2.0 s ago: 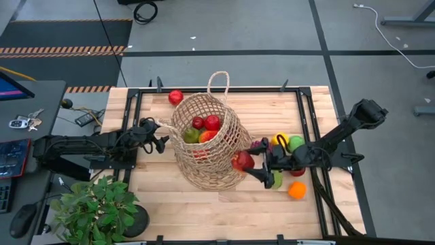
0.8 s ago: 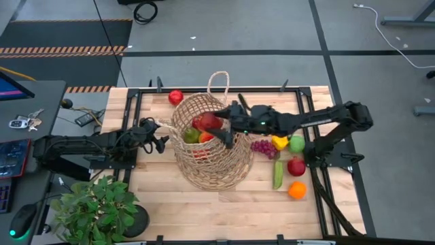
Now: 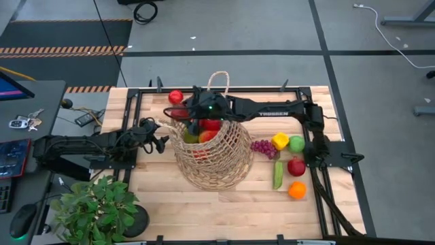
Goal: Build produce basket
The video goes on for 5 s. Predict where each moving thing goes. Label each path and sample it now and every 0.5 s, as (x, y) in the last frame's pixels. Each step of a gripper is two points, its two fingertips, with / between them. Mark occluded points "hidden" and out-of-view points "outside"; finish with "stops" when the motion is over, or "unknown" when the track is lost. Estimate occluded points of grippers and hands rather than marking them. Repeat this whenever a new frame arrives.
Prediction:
red-yellow mango: (180, 112) (189, 117) (202, 129) (210, 138) (213, 143) (217, 151) (218, 154) stops
robot's right gripper: (178, 120)/(182, 103) (189, 124)/(191, 107) (201, 132)/(201, 116) (215, 150)/(210, 136) (215, 148)/(212, 133) (212, 147)/(209, 129) (202, 120)/(203, 100) (215, 111)/(220, 91) (247, 119)/(255, 102) (268, 134)/(279, 120) (274, 138)/(285, 125)

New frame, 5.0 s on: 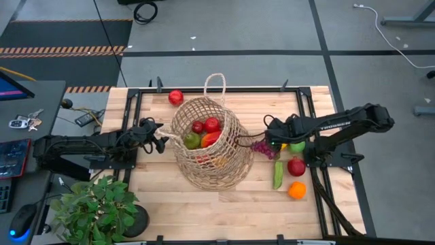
yellow bell pepper: (280, 141) hidden hidden hidden (266, 141) (253, 153) (249, 154) (248, 152) (247, 152) (242, 153) (235, 151)
robot's right gripper: (274, 138)/(285, 125) (272, 144)/(282, 131) (276, 147)/(285, 134) (277, 145)/(283, 135) (266, 143)/(272, 131) (251, 158)/(254, 143) (252, 172)/(249, 155) (253, 162)/(245, 149) (252, 159)/(244, 146) (242, 160)/(247, 147) (232, 152)/(236, 148)

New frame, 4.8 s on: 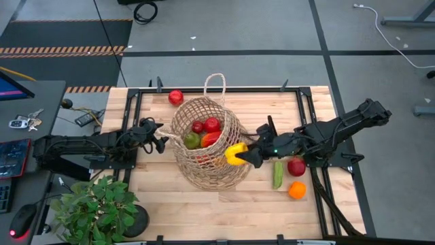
yellow bell pepper: (237, 154) (232, 148) (228, 142) (224, 132) (232, 142) (237, 148) (233, 143) (228, 137) (217, 127) (200, 131) (202, 132)
robot's right gripper: (236, 156)/(242, 149) (232, 147)/(232, 144) (230, 146)/(231, 152) (226, 125)/(227, 138) (233, 138)/(234, 143) (242, 149)/(234, 142) (237, 145)/(229, 133) (235, 143)/(227, 130) (220, 133)/(220, 119) (194, 135)/(196, 120) (187, 134)/(189, 121)

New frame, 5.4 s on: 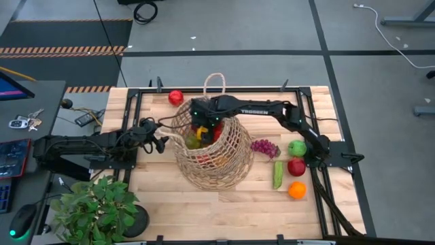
robot's right gripper: (203, 138)/(205, 126) (206, 143)/(207, 129) (208, 137)/(208, 121) (211, 134)/(211, 114) (237, 156)/(236, 135) (267, 172)/(267, 154) (290, 156)/(296, 140) (301, 152)/(303, 135) (303, 155)/(305, 139) (292, 156)/(294, 140) (289, 156)/(290, 141)

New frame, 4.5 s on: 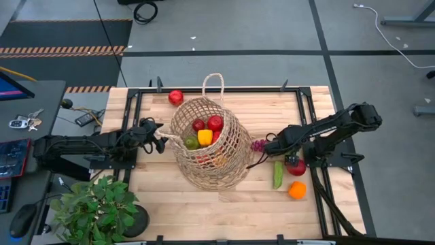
green apple: (294, 148) hidden hidden hidden hidden (239, 147) (237, 142) (233, 145) (229, 151) (222, 146) (213, 139)
robot's right gripper: (292, 156)/(294, 140) (289, 156)/(290, 141) (284, 148)/(287, 133) (263, 152)/(265, 136) (247, 164)/(246, 146) (245, 150)/(241, 136) (244, 147)/(240, 134) (234, 143)/(243, 126) (229, 166)/(234, 151) (223, 167)/(226, 150) (216, 147)/(220, 131)

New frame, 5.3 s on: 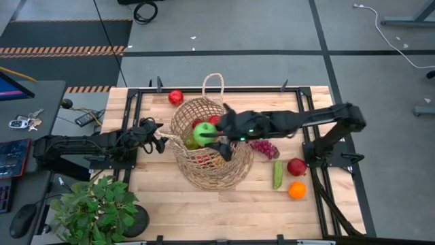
green apple: (205, 134) (195, 128) (188, 124) (190, 126) stops
robot's right gripper: (206, 145)/(210, 129) (191, 133)/(196, 116) (192, 133)/(195, 119) (195, 135)/(197, 120) (198, 117)/(204, 100) (230, 134)/(235, 113) (258, 167)/(264, 148) (253, 162)/(261, 145) (253, 164)/(260, 147) stops

